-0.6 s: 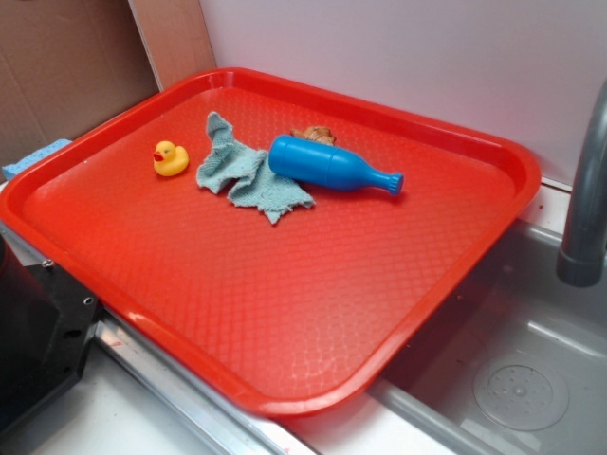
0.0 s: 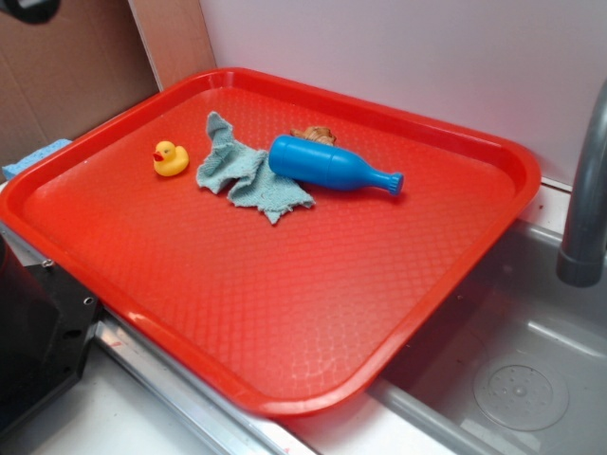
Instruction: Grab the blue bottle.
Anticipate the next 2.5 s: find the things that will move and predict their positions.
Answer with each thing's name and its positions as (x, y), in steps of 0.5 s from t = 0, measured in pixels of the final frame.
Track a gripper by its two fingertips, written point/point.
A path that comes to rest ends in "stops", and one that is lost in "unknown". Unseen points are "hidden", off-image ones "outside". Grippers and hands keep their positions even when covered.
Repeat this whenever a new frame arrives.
robot's right gripper: outside/(43, 11) (101, 17)/(118, 54) (237, 48)/(230, 101) (325, 110)/(312, 160) (355, 152)/(339, 195) (357, 161)/(343, 198)

